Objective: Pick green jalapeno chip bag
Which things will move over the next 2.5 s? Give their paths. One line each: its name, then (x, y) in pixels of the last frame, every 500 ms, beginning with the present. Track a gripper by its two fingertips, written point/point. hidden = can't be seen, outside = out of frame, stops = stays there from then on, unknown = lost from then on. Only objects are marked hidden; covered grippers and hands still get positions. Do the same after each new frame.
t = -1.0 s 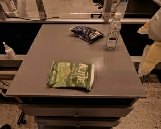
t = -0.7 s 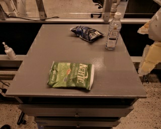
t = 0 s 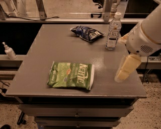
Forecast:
green jalapeno chip bag: (71, 76) (71, 76) (71, 76) (67, 75) (66, 69) (68, 62)
robot gripper: (117, 80)/(118, 41) (97, 88)/(100, 51) (83, 94)/(89, 59) (76, 89)/(81, 64) (74, 77)/(77, 62) (75, 63)/(77, 55)

